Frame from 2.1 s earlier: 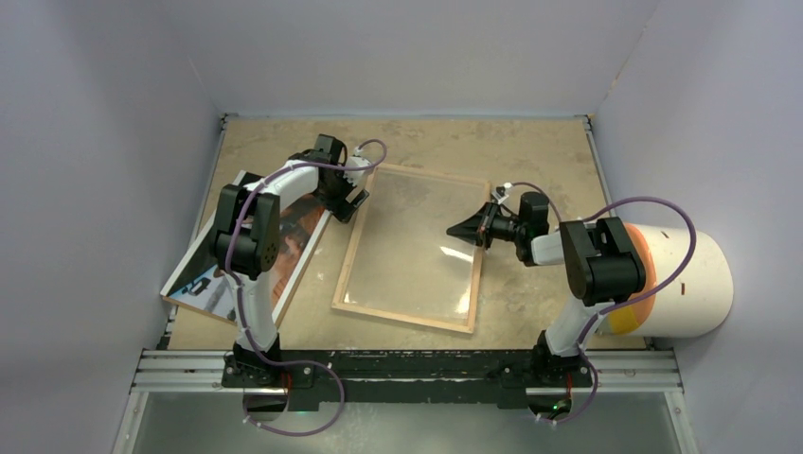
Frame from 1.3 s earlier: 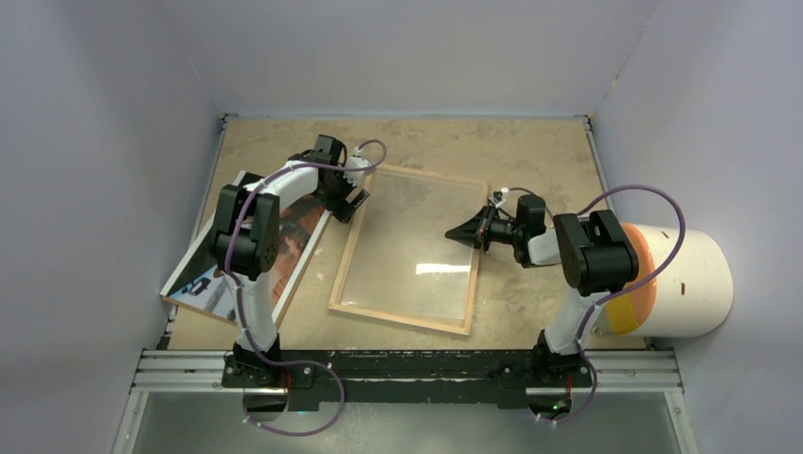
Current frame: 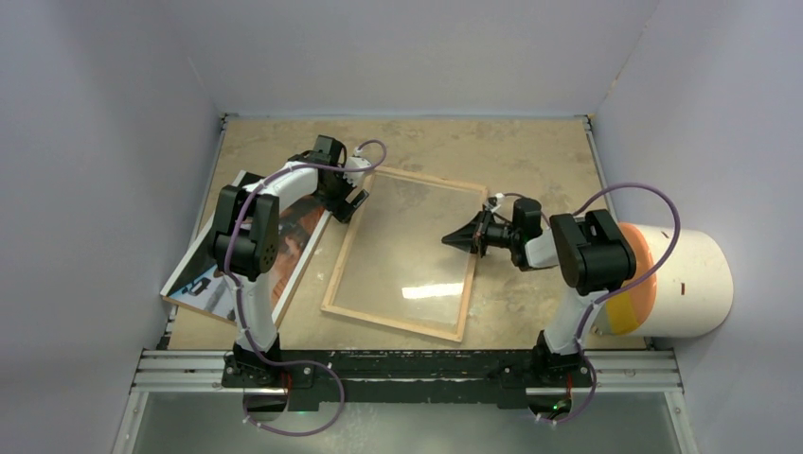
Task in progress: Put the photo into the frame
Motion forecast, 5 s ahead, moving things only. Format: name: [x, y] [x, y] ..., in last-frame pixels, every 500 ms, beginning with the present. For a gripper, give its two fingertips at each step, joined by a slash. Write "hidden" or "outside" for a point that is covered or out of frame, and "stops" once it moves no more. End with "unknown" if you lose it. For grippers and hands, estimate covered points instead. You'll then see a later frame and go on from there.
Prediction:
robot's left gripper: [328, 201]/[348, 221] [328, 201]/[348, 221] [328, 202]/[348, 221] [325, 201]/[346, 219] [312, 196]/[335, 210] [305, 193]/[327, 206] [312, 199]/[334, 212] [320, 197]/[341, 212] stops
robot's right gripper: [442, 239]/[442, 239] [443, 234]/[443, 234] [441, 227]/[441, 227] [438, 224]/[438, 224] [435, 211]/[435, 211] [431, 223]/[431, 223] [432, 232]/[432, 232] [435, 240]/[435, 240] [438, 242]/[438, 242] stops

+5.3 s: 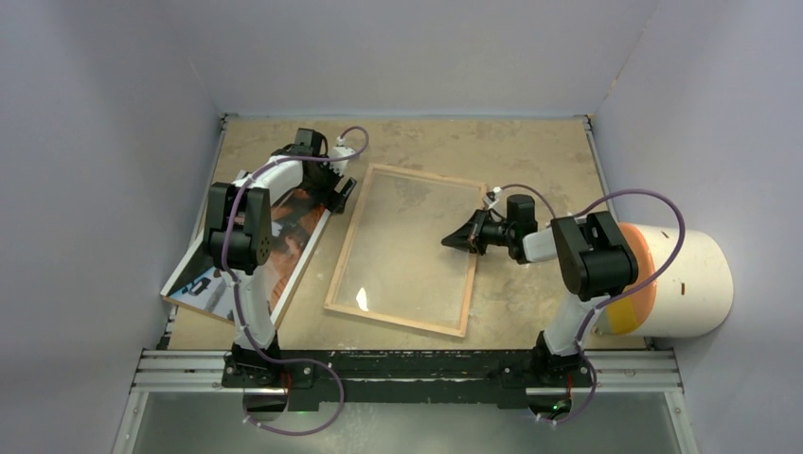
clear plastic pane: [410, 247] [409, 244] [408, 241] [407, 237] [404, 233] [401, 232] [397, 230] [396, 228] [396, 228] [396, 230] [399, 234]
robot's right gripper: [443, 240]/[443, 240] [444, 240]/[444, 240] [444, 229]/[444, 229] [435, 223]/[435, 223] [430, 219]/[430, 219] [426, 218]/[426, 218] [419, 214]/[419, 214] [413, 211]/[413, 211] [413, 210]/[413, 210] [414, 213]/[414, 213] [424, 217]/[424, 217]

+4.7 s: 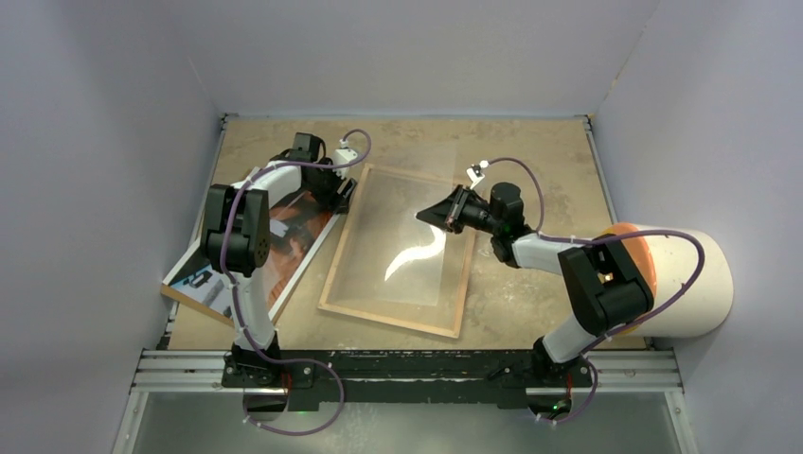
clear plastic pane: [398, 232] [400, 235] [401, 239] [402, 241] [403, 243] stops
robot's right gripper: [417, 215]/[417, 215] [425, 219]/[425, 219] [427, 228]/[427, 228] [430, 230]/[430, 230] [430, 231]/[430, 231] [431, 235]/[431, 235] [433, 238]/[433, 238] [432, 236]/[432, 236] [433, 233]/[436, 236] [429, 230]/[442, 237] [435, 236]/[451, 242]

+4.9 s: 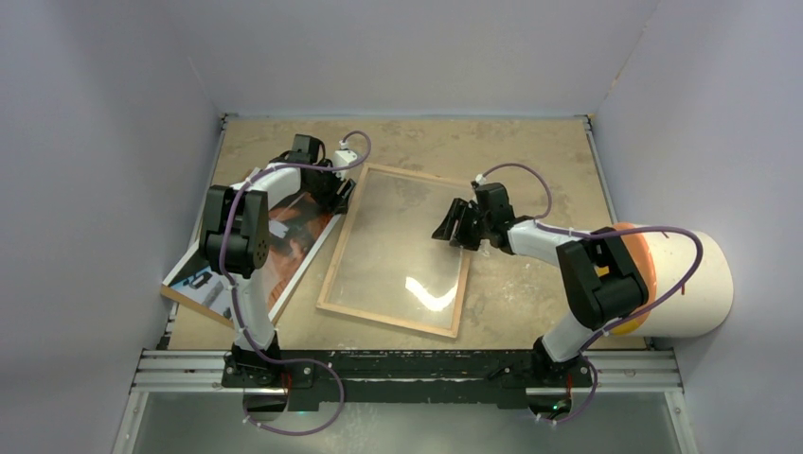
wooden picture frame: [403, 248] [403, 248] [403, 248] [403, 248] [405, 246] [414, 242] [425, 241] stops
clear plastic pane: [403, 248] [403, 248] [403, 248] [403, 248] [405, 246] [414, 242] [425, 241] stops
printed photo: [258, 243] [258, 243] [258, 244] [258, 248] [256, 254] [258, 254] [263, 254] [264, 255] [268, 255] [273, 258] [278, 260]
brown backing board: [253, 252] [253, 252] [253, 252] [252, 256] [251, 263] [251, 264] [251, 265] [251, 265] [255, 265] [264, 266] [274, 267]
robot's left gripper: [335, 202]/[347, 213] [335, 202]/[347, 213] [335, 202]/[347, 214] [334, 204]/[346, 216] [333, 210]/[344, 224] [337, 210]/[348, 224] [342, 210]/[357, 230] [218, 169]/[251, 187] [162, 212]/[194, 226] [172, 223]/[202, 236] [192, 235]/[217, 246]
robot's right gripper: [434, 235]/[449, 242] [439, 233]/[460, 240] [444, 228]/[472, 236] [448, 236]/[474, 244] [452, 238]/[474, 252] [456, 218]/[475, 233] [468, 204]/[491, 217] [363, 211]/[390, 215] [315, 277]/[342, 275] [312, 265]/[339, 268] [330, 228]/[353, 237]

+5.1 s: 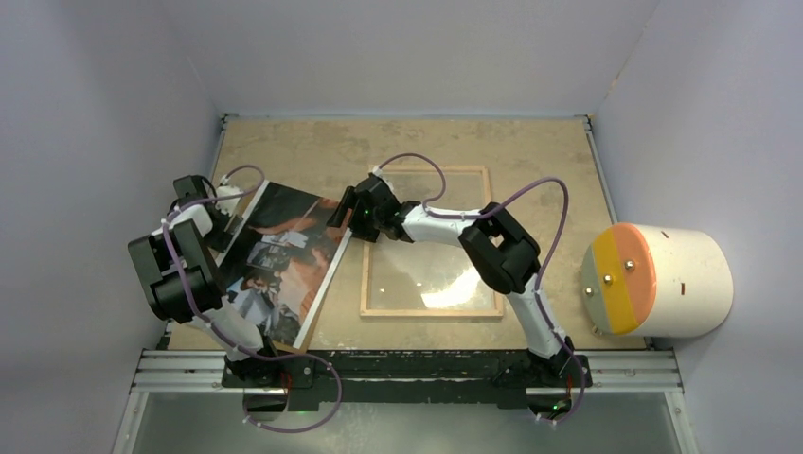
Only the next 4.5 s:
printed photo: [280, 261] [281, 263] [279, 263] [279, 262] [288, 253] [393, 118] [488, 140] [482, 224] [433, 253] [434, 248]
robot's left gripper: [197, 239]/[223, 250] [203, 244]/[226, 255] [204, 243]/[226, 255] [204, 242]/[225, 254] [198, 246]/[227, 259] [180, 212]/[216, 223] [200, 223]/[234, 234] stops
robot's right gripper: [332, 223]/[354, 233] [332, 223]/[350, 230] [317, 222]/[336, 225] [313, 223]/[324, 225] [327, 220]/[327, 220] [421, 87]/[421, 87] [530, 112]/[530, 112] [432, 177]/[432, 177] [410, 200]/[410, 200] [419, 188]/[419, 188]

